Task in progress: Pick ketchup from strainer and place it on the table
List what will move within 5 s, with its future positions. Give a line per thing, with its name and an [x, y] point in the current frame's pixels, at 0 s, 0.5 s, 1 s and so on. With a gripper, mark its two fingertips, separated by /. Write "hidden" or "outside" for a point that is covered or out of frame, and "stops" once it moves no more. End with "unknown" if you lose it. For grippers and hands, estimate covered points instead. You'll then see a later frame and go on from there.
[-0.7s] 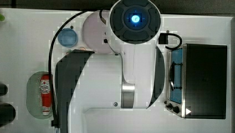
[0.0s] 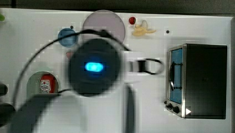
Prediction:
red ketchup bottle: [47, 94] [47, 94] [47, 94] [47, 94] [47, 94] [47, 94] [42, 94] [33, 92] [46, 80] [88, 65] [120, 66]
gripper: [117, 79]/[96, 62] [56, 81]/[33, 75] [31, 90]/[9, 91] [44, 84]/[26, 84] [53, 83]/[36, 83] [52, 88]/[39, 87] [48, 89]/[37, 88] [32, 84]/[18, 81] [44, 79]/[30, 76] [97, 56]/[84, 52] [145, 60]/[134, 54]

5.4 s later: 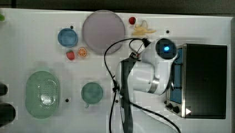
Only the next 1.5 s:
gripper: [144, 69]/[134, 63] [127, 78]/[115, 72] [131, 75]/[117, 68] [148, 58]/[131, 45]

